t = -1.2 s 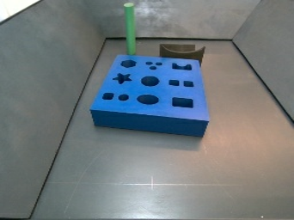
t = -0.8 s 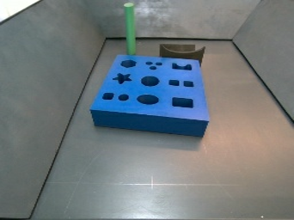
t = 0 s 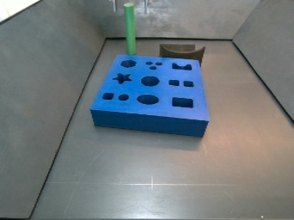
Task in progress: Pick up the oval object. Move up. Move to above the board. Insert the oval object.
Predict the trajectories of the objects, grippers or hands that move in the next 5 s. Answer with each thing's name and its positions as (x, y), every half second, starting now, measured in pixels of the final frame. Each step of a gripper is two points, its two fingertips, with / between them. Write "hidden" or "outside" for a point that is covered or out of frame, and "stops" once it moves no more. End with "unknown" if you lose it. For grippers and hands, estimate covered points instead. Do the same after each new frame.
green oval peg: (130, 29) (132, 29) (131, 28) (131, 24) (131, 16) (134, 8) (137, 2) hidden hidden hidden (137, 8)
gripper: (145, 14)/(119, 13) (138, 13)/(126, 13) (138, 13)/(127, 13) (138, 11)/(126, 10) outside outside outside outside outside outside outside

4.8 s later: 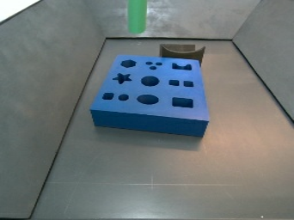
green oval peg: (137, 6) (136, 10) (137, 15) (140, 23) (143, 32) (143, 42) (150, 49) (153, 56) (149, 58) (145, 60) (141, 61)
gripper: outside outside outside outside outside (149, 19)/(144, 11) (153, 27)/(154, 20) (156, 36)/(157, 29) (155, 44)/(156, 36) (149, 43)/(150, 35) (134, 42)/(137, 33)

